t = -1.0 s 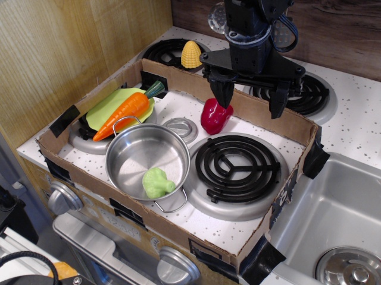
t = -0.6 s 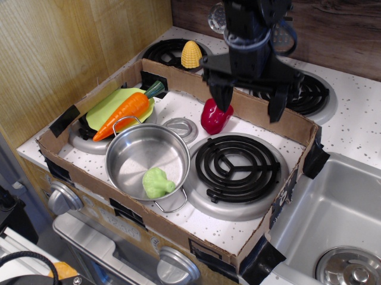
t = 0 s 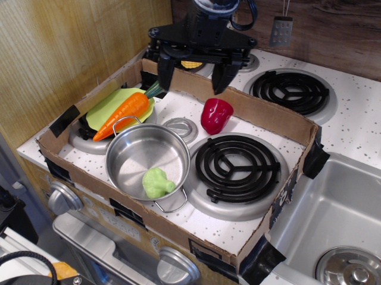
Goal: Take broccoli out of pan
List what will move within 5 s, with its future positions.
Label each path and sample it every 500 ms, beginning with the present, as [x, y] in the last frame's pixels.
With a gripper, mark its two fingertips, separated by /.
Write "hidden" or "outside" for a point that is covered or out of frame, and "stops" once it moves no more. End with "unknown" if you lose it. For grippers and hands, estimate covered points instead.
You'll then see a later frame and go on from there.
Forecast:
green toy broccoli: [157, 183] [157, 183] [157, 183] [157, 183] [157, 183] [157, 184] [157, 185] [158, 178] [148, 150] [187, 167] [220, 190]
black robot gripper: [164, 90]/[217, 94] [124, 112]/[172, 98] [112, 162]/[155, 135] [123, 172]/[164, 144] [134, 179]/[173, 152] [138, 195]/[177, 167] [144, 200]/[175, 175] [143, 193]/[168, 172] [130, 166]/[158, 144] [168, 184]/[196, 161] [202, 208]/[228, 184]

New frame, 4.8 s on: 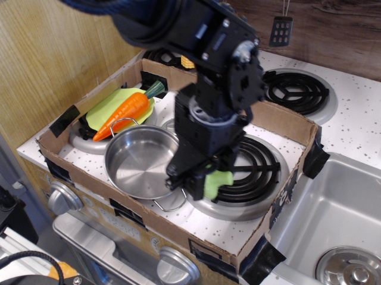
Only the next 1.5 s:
green toy broccoli: [216, 182] [225, 201] [231, 216] [231, 227]
black robot gripper: [197, 199]/[224, 176] [209, 220]/[234, 195] [212, 226]/[241, 200] [205, 212]/[244, 180]

